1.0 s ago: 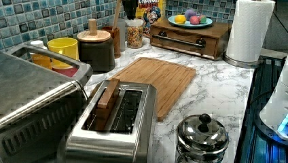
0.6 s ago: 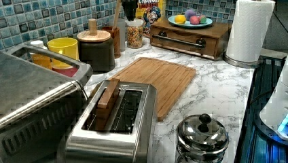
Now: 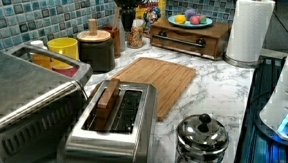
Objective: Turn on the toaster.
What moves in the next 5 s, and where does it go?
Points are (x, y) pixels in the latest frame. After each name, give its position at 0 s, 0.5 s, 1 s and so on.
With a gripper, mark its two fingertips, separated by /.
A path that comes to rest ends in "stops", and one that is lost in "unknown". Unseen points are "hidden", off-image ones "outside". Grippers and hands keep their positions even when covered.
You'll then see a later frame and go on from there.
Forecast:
wooden toast slice: (107, 105) (107, 105) (107, 105) (107, 105) (107, 105) (107, 107) (106, 118) (104, 122) stops
black robot gripper: (127, 32)/(129, 30) (129, 48)/(130, 46) (129, 63)/(130, 61) (132, 73)/(134, 71) (132, 78)/(134, 76) (129, 90)/(130, 88) (129, 104)/(130, 102) (128, 108)/(129, 106) stops

